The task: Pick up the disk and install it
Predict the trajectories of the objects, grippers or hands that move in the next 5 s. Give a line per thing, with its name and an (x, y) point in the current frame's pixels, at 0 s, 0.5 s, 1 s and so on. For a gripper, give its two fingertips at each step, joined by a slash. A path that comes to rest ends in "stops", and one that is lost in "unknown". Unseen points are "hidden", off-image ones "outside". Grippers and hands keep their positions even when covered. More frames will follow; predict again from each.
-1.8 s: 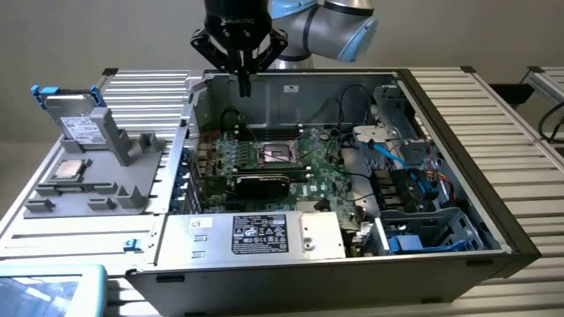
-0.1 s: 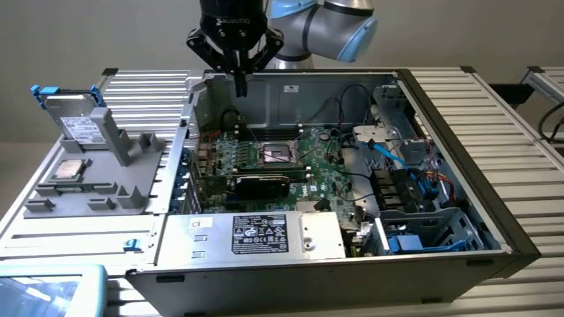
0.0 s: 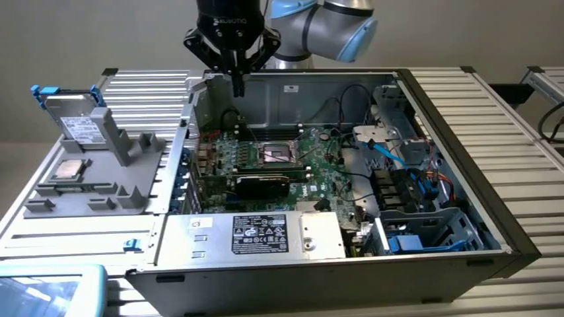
gripper: (241, 94)/(240, 94) (226, 95)/(226, 95) (212, 96)/(211, 96) (197, 96)/(196, 96) (182, 97)/(181, 97) (167, 98)/(167, 98) (152, 98)/(152, 98) (137, 99)/(136, 99) (122, 99)/(121, 99) (114, 96)/(113, 96) (116, 90)/(116, 90)

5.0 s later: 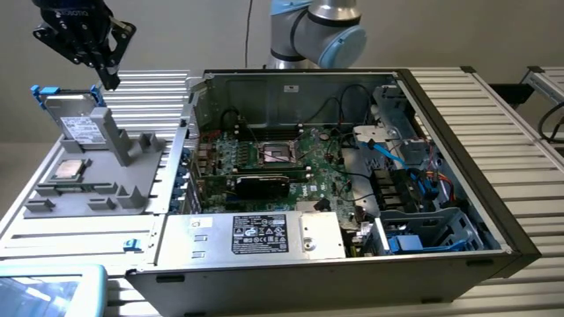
gripper: (116, 90)/(116, 90) (112, 87)/(112, 87) (99, 85)/(99, 85) (86, 85)/(85, 85) (73, 84)/(72, 84) (66, 80)/(66, 80) (60, 77)/(60, 77) (53, 73)/(52, 73) (50, 70)/(49, 70) stops

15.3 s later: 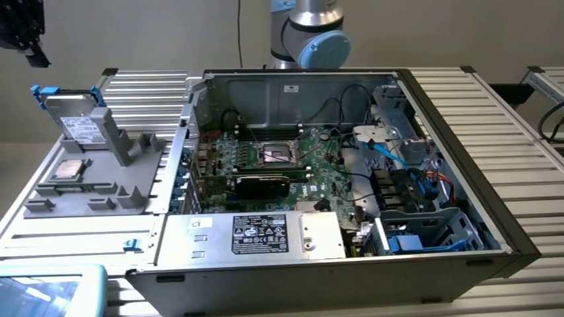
gripper: (45, 71)/(45, 71) (44, 71)/(44, 71) (45, 69)/(45, 69) (44, 69)/(44, 69) (44, 69)/(43, 69) (42, 69)/(42, 69) (44, 67)/(39, 72) (46, 63)/(36, 74) (47, 64)/(33, 78) (48, 68)/(34, 82) (50, 73)/(37, 87)

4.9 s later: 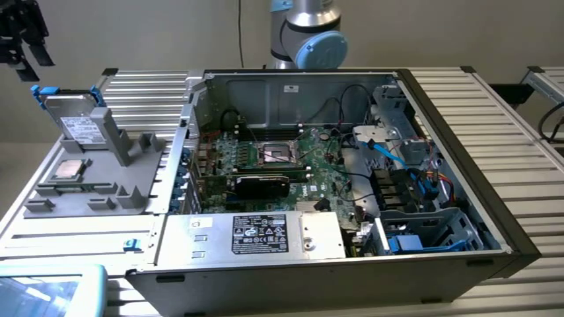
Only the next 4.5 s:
gripper: (50, 72)/(36, 86) (52, 78)/(38, 92) (55, 82)/(41, 97) (57, 86)/(44, 101) (61, 89)/(49, 104) (63, 92)/(52, 107) (66, 96)/(55, 111) (68, 100)/(58, 114) (70, 102)/(60, 117) (70, 103)/(60, 118)

